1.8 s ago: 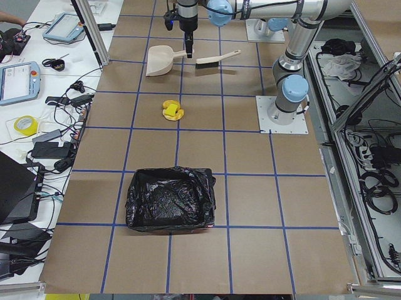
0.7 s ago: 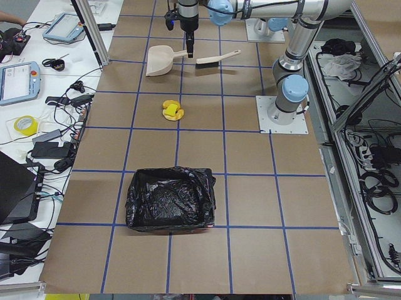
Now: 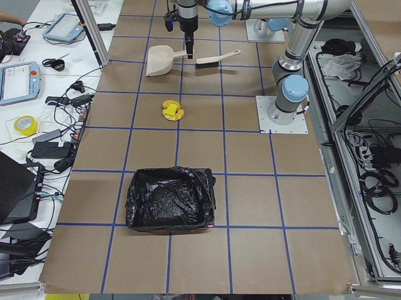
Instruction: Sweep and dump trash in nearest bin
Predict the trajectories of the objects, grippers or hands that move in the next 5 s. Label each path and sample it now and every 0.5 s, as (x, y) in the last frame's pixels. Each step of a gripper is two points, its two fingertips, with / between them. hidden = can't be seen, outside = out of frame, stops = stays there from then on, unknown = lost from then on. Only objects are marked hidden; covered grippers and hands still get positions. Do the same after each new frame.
robot's left gripper: (190, 59)/(190, 47) (190, 60)/(189, 48) (189, 61)/(189, 49) (184, 67)/(184, 54) (166, 71)/(168, 58) (156, 64)/(157, 52) (160, 57)/(160, 46) (168, 55)/(170, 44) (177, 57)/(178, 46) (183, 58)/(185, 48) (185, 57)/(186, 53)
robot's right gripper: outside (185, 0)/outside (185, 0)/outside (188, 9)/(191, 1) (195, 25)/(198, 17) (211, 40)/(210, 31) (223, 50)/(220, 40) (228, 56)/(224, 47) (229, 58)/(226, 50) (231, 60)/(228, 53) (233, 60)/(231, 56)

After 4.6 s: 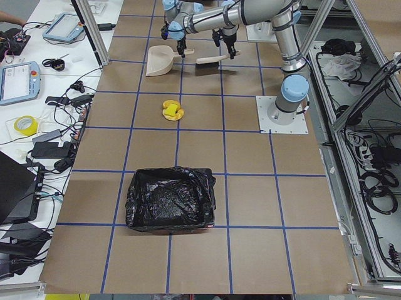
beige dustpan: (162, 60) (157, 56) (152, 52) (147, 58) (142, 77) (136, 96) (147, 114) (158, 129) (167, 134) (177, 138) (175, 137)
beige brush with black bristles: (213, 61) (213, 61) (212, 62) (210, 60) (206, 55) (202, 51) (187, 57) (175, 64) (173, 74) (171, 83) (173, 90)
robot's left gripper: (184, 58)/(185, 49) (185, 57)/(186, 53) (182, 53)/(183, 49) (167, 51)/(168, 47) (157, 71)/(159, 66) (161, 105)/(165, 100) (166, 135)/(173, 131) (162, 150)/(170, 149) (168, 156)/(175, 155) (166, 158)/(173, 158) (165, 157)/(171, 157)
robot's right gripper: (231, 59)/(229, 54) (233, 60)/(231, 56) (232, 59)/(231, 56) (230, 58)/(229, 55) (224, 55)/(223, 52) (214, 57)/(213, 54) (203, 58)/(202, 54) (196, 62)/(196, 59) (192, 71)/(192, 68) (193, 83)/(193, 79) (194, 92)/(195, 89)

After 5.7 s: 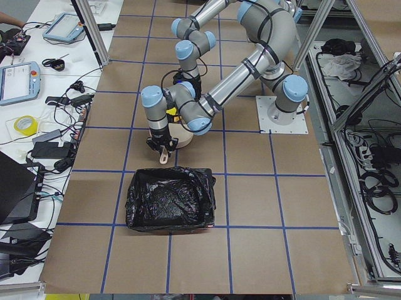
beige dustpan: (172, 136) (172, 136) (172, 136) (172, 136) (172, 136) (171, 134) (169, 132) (163, 132) (157, 131) (151, 133) (155, 167)
beige brush with black bristles: (176, 99) (177, 105) (177, 111) (178, 113) (180, 112) (180, 102) (180, 86) (183, 74) (187, 62) (192, 51) (201, 56)
yellow sponge piece: (171, 111) (171, 118) (171, 125) (171, 129) (171, 130) (170, 130) (169, 128) (164, 129) (158, 131) (152, 134) (162, 169)
oval yellow bread roll: hidden hidden hidden hidden hidden hidden hidden hidden hidden (142, 131) (147, 169)
croissant: (175, 117) (174, 123) (174, 129) (173, 133) (173, 134) hidden hidden hidden hidden (153, 139) (162, 176)
robot's left gripper: (163, 156)/(170, 156) (163, 155)/(169, 156) (162, 155)/(169, 155) (162, 155)/(169, 155) (162, 155)/(169, 155) (162, 154)/(168, 155) (160, 151)/(166, 151) (160, 148)/(167, 148) (160, 145)/(168, 144) (163, 158)/(170, 155) (177, 193)/(184, 188)
robot's right gripper: (199, 105)/(199, 101) (198, 109)/(199, 106) (198, 115)/(199, 112) (200, 121)/(201, 119) (204, 120)/(205, 117) (207, 103)/(207, 101) (204, 90)/(205, 87) (206, 74)/(206, 70) (210, 57)/(210, 54) (213, 53)/(213, 49) (221, 56)/(221, 53)

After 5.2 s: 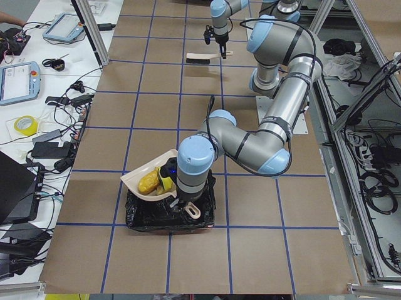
beige dustpan: (156, 179) (155, 191) (155, 204) (151, 203) (143, 186) (136, 164) (126, 125) (117, 87) (129, 74) (141, 61) (150, 55)
oval yellow bread roll: (148, 182) (152, 185) (156, 187) stops
croissant: (165, 189) hidden hidden hidden hidden (189, 191) stops
robot's left gripper: (182, 207)/(190, 201) (184, 235)/(192, 229) (172, 231)/(181, 227) (169, 230)/(179, 227) (163, 220)/(174, 218) (148, 175)/(158, 173) (141, 137)/(150, 134) (142, 97)/(148, 94) (152, 74)/(156, 70) (165, 60)/(168, 55) (176, 56)/(177, 52)
robot's right gripper: (223, 59)/(223, 55) (228, 60)/(227, 57) (228, 61)/(228, 58) (228, 63)/(228, 55) (228, 63)/(227, 52) (225, 56)/(224, 46) (215, 40)/(213, 30) (201, 19)/(198, 8) outside outside outside

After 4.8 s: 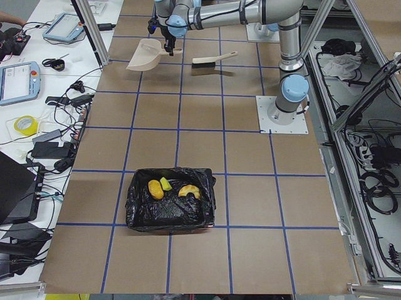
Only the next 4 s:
beige dustpan: (147, 55) (152, 56) (157, 56) (161, 57) (162, 58) stops
robot's left gripper: (171, 56)/(173, 52) (178, 57)/(180, 53) (182, 57)/(183, 53) (184, 56)/(185, 52) (185, 56)/(186, 52) (185, 56)/(186, 45) (177, 57)/(179, 46) (167, 65)/(168, 53) (171, 63)/(172, 50)

